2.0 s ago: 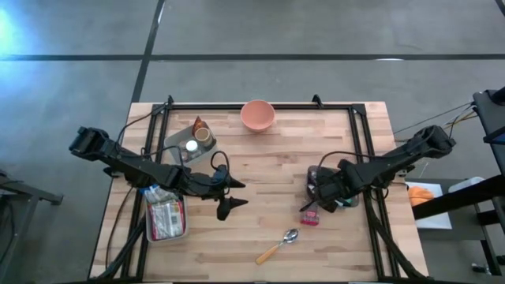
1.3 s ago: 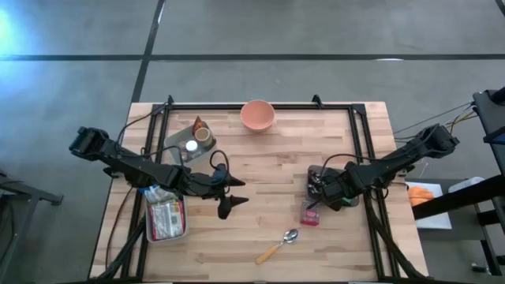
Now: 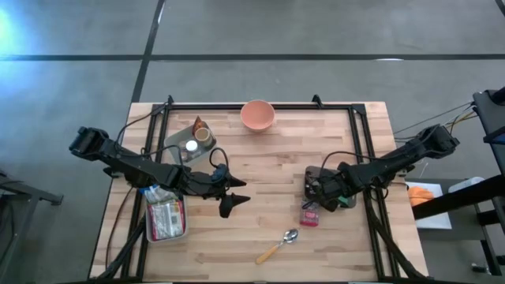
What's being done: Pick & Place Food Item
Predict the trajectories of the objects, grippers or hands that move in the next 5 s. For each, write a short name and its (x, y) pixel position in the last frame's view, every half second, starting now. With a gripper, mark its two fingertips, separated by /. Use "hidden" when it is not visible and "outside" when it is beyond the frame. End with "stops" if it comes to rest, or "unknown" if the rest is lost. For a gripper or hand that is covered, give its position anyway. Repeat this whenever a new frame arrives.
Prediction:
robot's right gripper: (329, 188)/(329, 188) (328, 193)/(331, 187) (327, 193)/(332, 185) (323, 193)/(328, 183) (324, 203)/(332, 198) (314, 207)/(324, 204) (299, 216)/(309, 213) (293, 216)/(303, 215) (298, 214)/(308, 213) (307, 219)/(318, 223) (302, 214)/(322, 222)

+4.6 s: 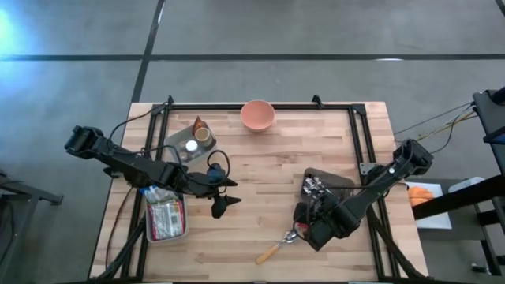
red-capped spice jar: (308, 218) (308, 218) hidden hidden (304, 215) (304, 215) (304, 215) (302, 215) (300, 213) (298, 212) (290, 204)
robot's right gripper: (307, 218)/(320, 223) (301, 213)/(320, 221) (300, 213)/(319, 221) (301, 213)/(320, 220) (294, 211)/(313, 213) (292, 213)/(311, 214) (293, 215)/(312, 216) (292, 214)/(311, 215) (293, 214)/(308, 216) (289, 214)/(302, 214) (277, 200)/(290, 196)

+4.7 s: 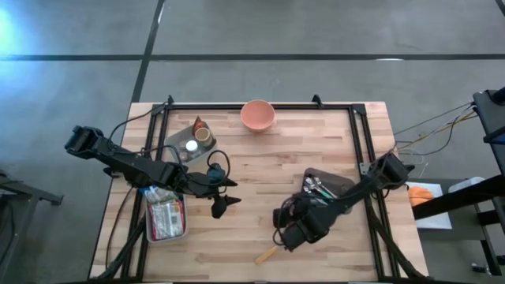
red-capped spice jar: (297, 211) (286, 199) (276, 187) (267, 170) (261, 149) (256, 131) (256, 124) (256, 124) (254, 123) (256, 115) (254, 111)
robot's left gripper: (237, 185)/(241, 201) (237, 185)/(241, 201) (237, 186)/(241, 201) (237, 185)/(240, 201) (243, 175)/(248, 189) (246, 153)/(254, 169) (249, 138)/(263, 154) (252, 136)/(266, 152) (247, 131)/(263, 148) (238, 125)/(255, 142) (237, 119)/(256, 136)
robot's right gripper: (285, 210)/(299, 209) (274, 191)/(286, 184) (278, 172)/(291, 162) (253, 188)/(259, 169) (249, 165)/(254, 147) (250, 133)/(258, 119) (251, 125)/(260, 113) (249, 128)/(256, 117) (248, 125)/(254, 114) (254, 113)/(257, 103) (253, 109)/(255, 101)

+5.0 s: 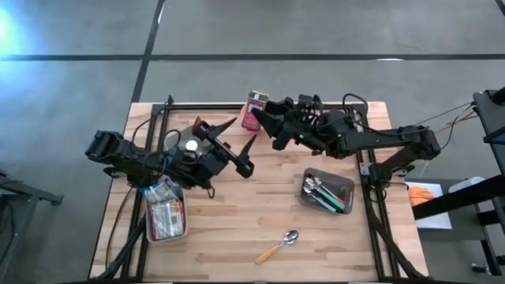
red-capped spice jar: (254, 111) (253, 114) (253, 117) (253, 124) (254, 135) (254, 146) (256, 157) (258, 169) (259, 181) (259, 187) (261, 193)
robot's left gripper: (237, 119)/(256, 136) (244, 123)/(262, 141) (247, 119)/(264, 136) (251, 124)/(261, 134) (249, 133)/(258, 142) (237, 132)/(244, 140) (234, 144)/(237, 155) (245, 147)/(247, 170) (254, 172)/(249, 195) (254, 173)/(249, 196) (249, 164)/(247, 189)
robot's right gripper: (253, 109)/(255, 101) (251, 120)/(250, 110) (248, 120)/(245, 113) (247, 124)/(244, 117) (247, 137)/(244, 128) (248, 148)/(247, 133) (255, 165)/(253, 150) (257, 176)/(256, 165) (254, 188)/(251, 178) (255, 195)/(252, 185) (257, 202)/(253, 193)

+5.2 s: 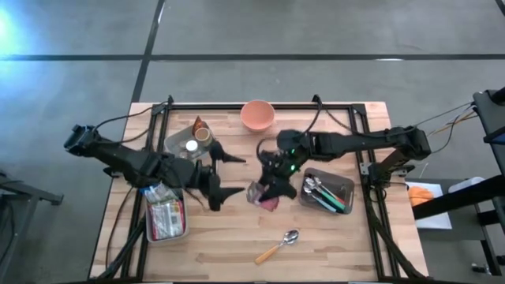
red-capped spice jar: (263, 196) (262, 197) (260, 199) (259, 200) (258, 202) (257, 199) (247, 186) (227, 161) (209, 142) stops
robot's left gripper: (246, 160)/(245, 187) (250, 176)/(243, 202) (251, 182)/(242, 209) (259, 188)/(248, 213) (259, 195)/(248, 217) (259, 198)/(253, 211) (248, 181)/(246, 196) (220, 153)/(222, 167) (201, 129)/(203, 144) (193, 118)/(193, 136) (206, 127)/(204, 147)
robot's right gripper: (259, 203)/(255, 194) (259, 204)/(254, 194) (258, 203)/(253, 194) (257, 205)/(251, 195) (257, 206)/(250, 196) (257, 208)/(250, 198) (251, 199)/(244, 184) (244, 180)/(239, 163) (239, 161)/(236, 144) (243, 153)/(240, 133) (236, 152)/(235, 131)

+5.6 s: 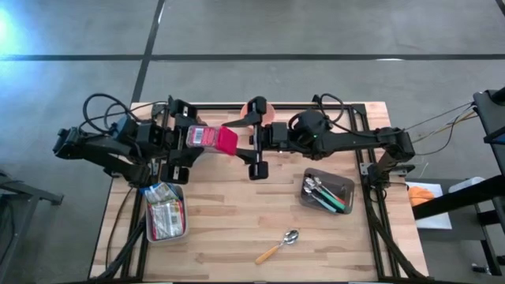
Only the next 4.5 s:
red-capped spice jar: (211, 139) (211, 139) (215, 146) (216, 145) (218, 146) (217, 146) (218, 147) (220, 149) (223, 152) (226, 154)
robot's left gripper: (207, 127)/(204, 146) (207, 130)/(204, 149) (210, 133)/(207, 153) (210, 133)/(207, 153) (210, 134)/(207, 153) (211, 134)/(209, 154) stops
robot's right gripper: (224, 146)/(224, 125) (223, 145)/(222, 124) (220, 148)/(219, 129) (221, 159)/(218, 133) (221, 163)/(218, 131) (224, 166)/(219, 132) (222, 163)/(219, 130) (222, 160)/(219, 134) (222, 154)/(221, 139) (228, 161)/(226, 149)

